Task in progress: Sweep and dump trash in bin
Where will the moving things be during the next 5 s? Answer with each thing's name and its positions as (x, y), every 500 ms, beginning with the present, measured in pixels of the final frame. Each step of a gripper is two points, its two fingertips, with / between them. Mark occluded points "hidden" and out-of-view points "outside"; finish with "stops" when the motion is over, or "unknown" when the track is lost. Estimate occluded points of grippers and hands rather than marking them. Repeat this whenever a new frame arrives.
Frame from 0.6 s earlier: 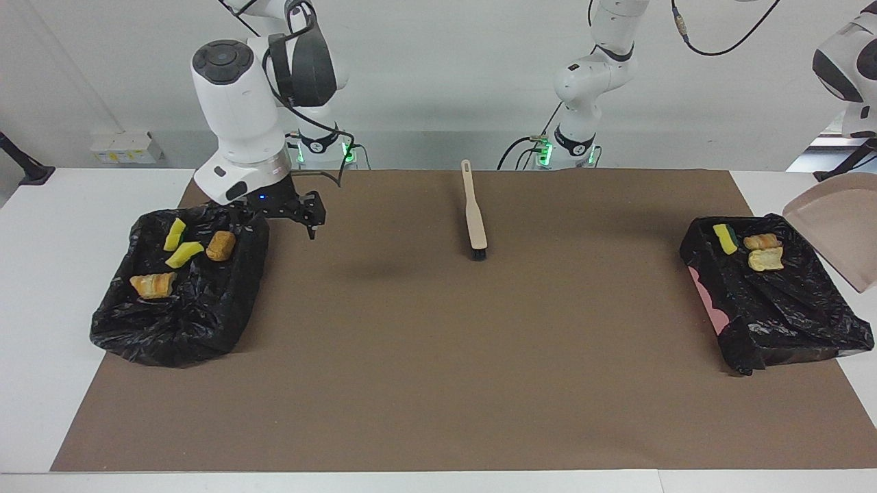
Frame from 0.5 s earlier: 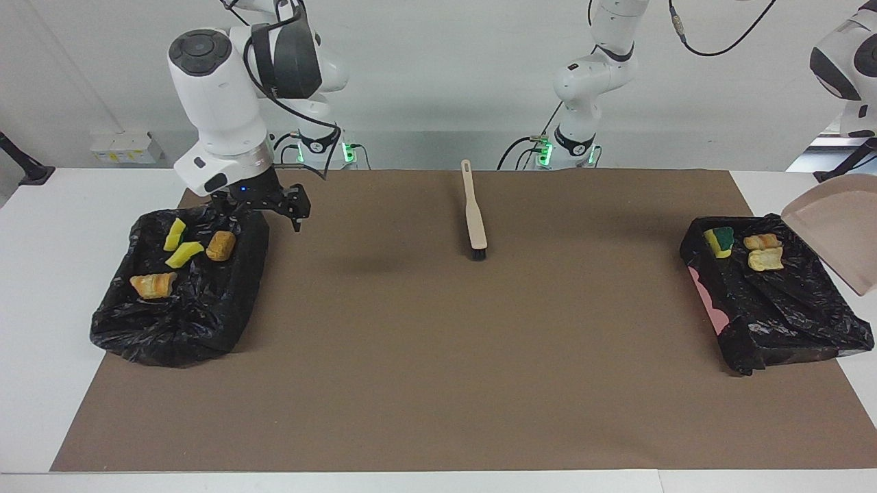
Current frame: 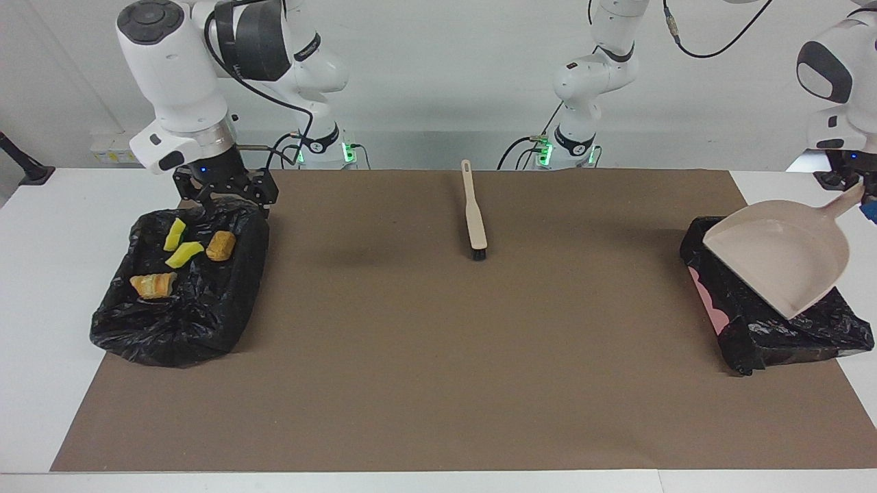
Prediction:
beige dustpan: (782, 252) (690, 298) (600, 337) (544, 353) (525, 357) (510, 356) (501, 355) stops
robot's left gripper: (854, 189)/(869, 198) (714, 239)/(729, 247) (605, 270)/(620, 275) (536, 284)/(550, 286) (510, 290)/(523, 290) (490, 294)/(504, 294) (489, 294)/(503, 294) (495, 293)/(535, 292) (581, 268)/(626, 271) (662, 200)/(713, 203) (677, 175)/(729, 177)
robot's right gripper: (215, 213)/(265, 216) (213, 196)/(262, 198) stops

